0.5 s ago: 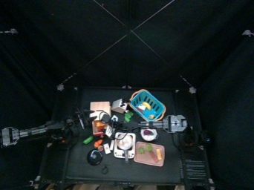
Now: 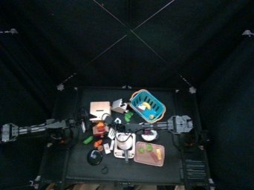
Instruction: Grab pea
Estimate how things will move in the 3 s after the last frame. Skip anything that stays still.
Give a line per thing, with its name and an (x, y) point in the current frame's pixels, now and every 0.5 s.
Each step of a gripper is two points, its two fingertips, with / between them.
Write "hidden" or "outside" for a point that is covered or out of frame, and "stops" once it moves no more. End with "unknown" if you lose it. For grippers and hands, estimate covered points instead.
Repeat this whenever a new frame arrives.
robot's left gripper: (98, 120)/(100, 128) (95, 125)/(96, 133) (88, 136)/(90, 144) (87, 136)/(90, 143) (88, 138)/(91, 145) stops
robot's right gripper: (105, 139)/(108, 131) (116, 142)/(118, 134) (123, 143)/(124, 134) stops

